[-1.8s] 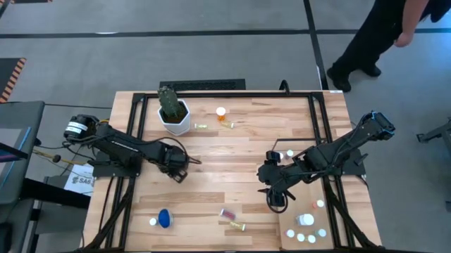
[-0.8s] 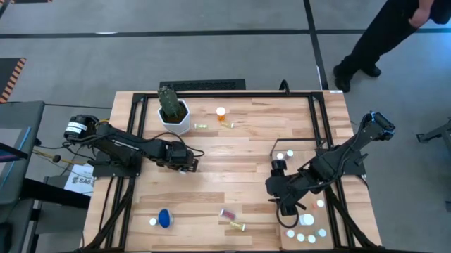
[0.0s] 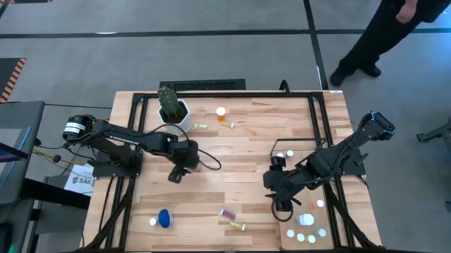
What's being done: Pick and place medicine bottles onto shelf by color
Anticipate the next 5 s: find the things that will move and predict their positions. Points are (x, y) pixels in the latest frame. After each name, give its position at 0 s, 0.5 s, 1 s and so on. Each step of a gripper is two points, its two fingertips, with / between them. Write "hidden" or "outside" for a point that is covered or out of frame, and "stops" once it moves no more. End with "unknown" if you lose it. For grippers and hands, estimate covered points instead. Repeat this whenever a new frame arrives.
light blue medicine bottle: (187, 167) hidden (192, 179) hidden hidden hidden hidden hidden hidden hidden hidden
robot's left gripper: (194, 165)/(191, 172) (191, 163)/(184, 167) (190, 156)/(184, 161) (196, 168)/(194, 176) (197, 175)/(196, 183) (198, 177)/(196, 182) (201, 181)/(198, 184) (202, 181)/(197, 182) (204, 183)/(200, 184) (205, 184)/(198, 186) (215, 172)/(210, 182)
robot's right gripper: (265, 196)/(264, 180) (262, 192)/(262, 176) (261, 188)/(262, 172) (262, 190)/(262, 174) (258, 190)/(258, 174) stops

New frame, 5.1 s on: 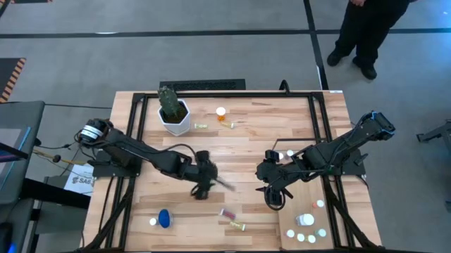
light blue medicine bottle: hidden hidden hidden hidden hidden (217, 174) (229, 175) (238, 178) (241, 179) stops
robot's left gripper: (215, 171)/(215, 182) (205, 175)/(214, 177) (204, 178)/(213, 177) (203, 179)/(209, 179) (203, 179)/(208, 181) (211, 176)/(213, 178) (228, 177)/(230, 180) (237, 179)/(238, 183) (239, 180)/(240, 184) (244, 180)/(245, 184) (245, 181)/(245, 185)
robot's right gripper: (256, 190)/(256, 174) (256, 190)/(256, 174) (254, 191)/(254, 175) (254, 191)/(254, 175) (254, 191)/(254, 175) (254, 191)/(254, 175) (254, 191)/(254, 175) (249, 193)/(249, 176) (248, 191)/(248, 175) (246, 183)/(245, 167) (245, 185)/(243, 170)

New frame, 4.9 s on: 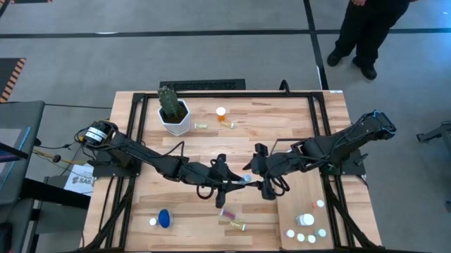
light blue medicine bottle: (244, 180) (245, 178) (254, 174) (260, 172) hidden hidden hidden (288, 215) (289, 218) (290, 219) hidden
robot's left gripper: (245, 181)/(245, 185) (245, 178)/(245, 182) (245, 173)/(246, 180) (245, 171)/(247, 182) (245, 172)/(246, 182) (243, 172)/(245, 182) (243, 175)/(245, 184) stops
robot's right gripper: (245, 185)/(243, 169) (245, 181)/(244, 173) (247, 181)/(246, 174) (271, 177)/(271, 170) (285, 189)/(285, 181) (291, 207)/(290, 199) (288, 215)/(287, 207) (287, 218)/(286, 211) stops

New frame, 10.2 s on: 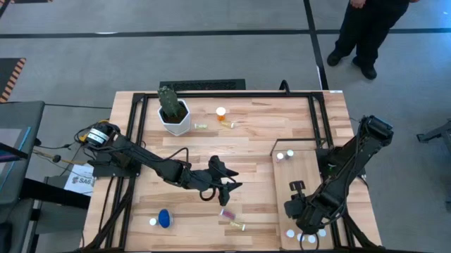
robot's right gripper: (293, 213)/(291, 206) (294, 217)/(292, 209) (293, 219)/(292, 211) (295, 216)/(294, 209) (297, 213)/(295, 205) (296, 211)/(294, 204) (301, 205)/(299, 198) (303, 206)/(301, 199) (305, 208)/(303, 200) (308, 210)/(305, 198) (309, 206)/(307, 193)

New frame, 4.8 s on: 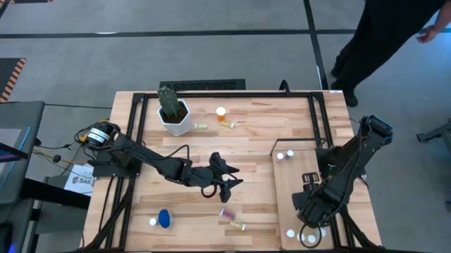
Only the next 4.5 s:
robot's left gripper: (240, 170)/(243, 179) (240, 186)/(241, 195) (221, 208)/(221, 218) (222, 206)/(220, 217) (230, 213)/(228, 224) (234, 222)/(232, 233) stops
robot's right gripper: (311, 207)/(309, 194) (300, 202)/(298, 190) (275, 211)/(272, 198) (270, 214)/(267, 201) (267, 215)/(265, 202) stops

